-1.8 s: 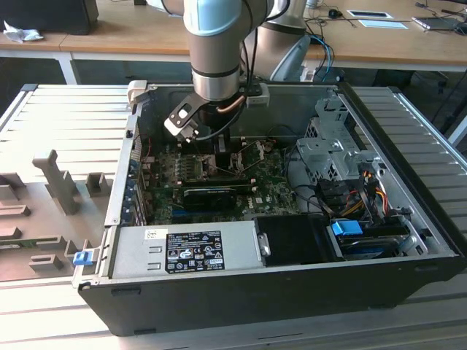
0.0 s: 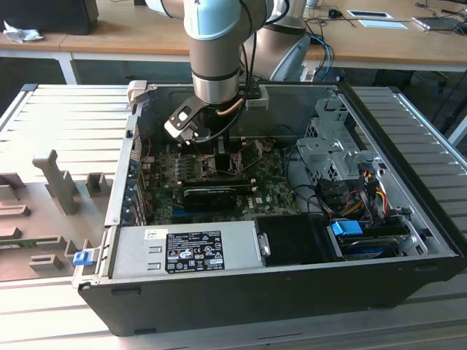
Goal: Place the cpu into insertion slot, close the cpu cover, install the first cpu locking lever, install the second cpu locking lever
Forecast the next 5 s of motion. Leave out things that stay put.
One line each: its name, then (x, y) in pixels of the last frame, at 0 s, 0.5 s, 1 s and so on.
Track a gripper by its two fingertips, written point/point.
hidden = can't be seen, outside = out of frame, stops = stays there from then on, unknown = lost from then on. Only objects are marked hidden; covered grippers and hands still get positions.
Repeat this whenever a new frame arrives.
gripper: (223, 175)/(221, 158) (223, 173)/(221, 157) (222, 167)/(221, 159) (222, 163)/(221, 163) (221, 161)/(221, 161) (221, 158)/(221, 158) (225, 158)/(225, 157) (226, 156)/(226, 156) (227, 149)/(227, 149) (232, 142)/(232, 141) (244, 141)/(244, 141)

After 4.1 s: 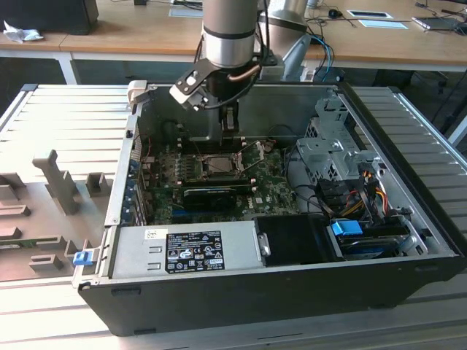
metal CPU cover frame: (251, 155) (251, 155) (251, 155) (251, 155) (251, 155) (250, 155) (250, 155) (241, 154) (232, 156) (223, 161) (222, 163)
gripper: (227, 145)/(227, 145) (234, 142)/(234, 141) (246, 141)/(246, 141) (262, 143)/(262, 143) (268, 147)/(268, 147) (272, 150)/(272, 150) (267, 152)/(267, 151) (257, 152)/(257, 152) (243, 152)/(243, 152) (234, 153)/(234, 153) (224, 155)/(224, 155)

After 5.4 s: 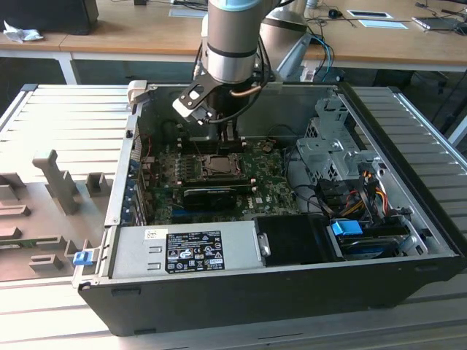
gripper: (223, 155)/(223, 155) (222, 154)/(222, 154) (223, 139)/(223, 139) (223, 137)/(222, 137) (222, 137)/(222, 137) stops

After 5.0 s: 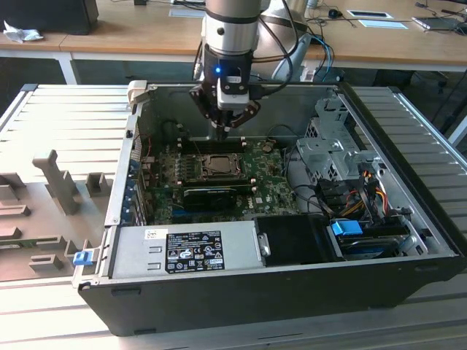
gripper: (222, 140)/(221, 140) (223, 141)/(223, 141) (224, 142)/(223, 142) (224, 142)/(224, 142) (223, 140)/(223, 140) (221, 141)/(221, 141) (216, 141)/(216, 141) (207, 141)/(207, 141) (198, 143)/(198, 143) (187, 146)/(186, 146) (184, 145)/(184, 145)

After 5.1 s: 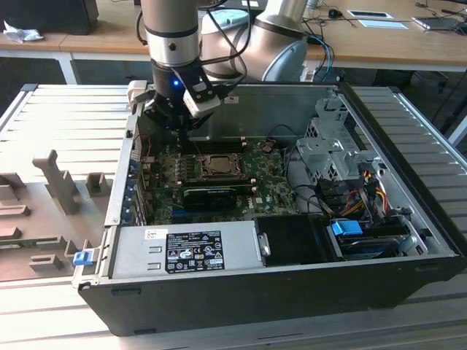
metal CPU locking lever: (195, 144) (195, 144) (197, 143) (200, 142) (207, 145) (214, 147) (217, 148) stops
gripper: (184, 144)/(184, 144) (184, 139)/(184, 139) (187, 138)/(187, 138) (197, 138)/(197, 138) (211, 139)/(211, 139) (217, 140)/(217, 140) (218, 141)/(217, 141) (218, 141)/(218, 141) (219, 142)/(219, 142) (221, 144)/(221, 144) (223, 146)/(223, 146)

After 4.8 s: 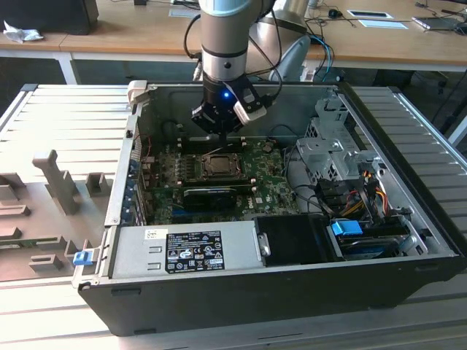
gripper: (223, 146)/(222, 146) (225, 149)/(224, 149) (226, 151)/(226, 151) (226, 152)/(226, 152) (226, 154)/(226, 154) (226, 155)/(226, 155) (226, 153)/(226, 153) (226, 148)/(226, 148) (226, 149)/(226, 149) stops

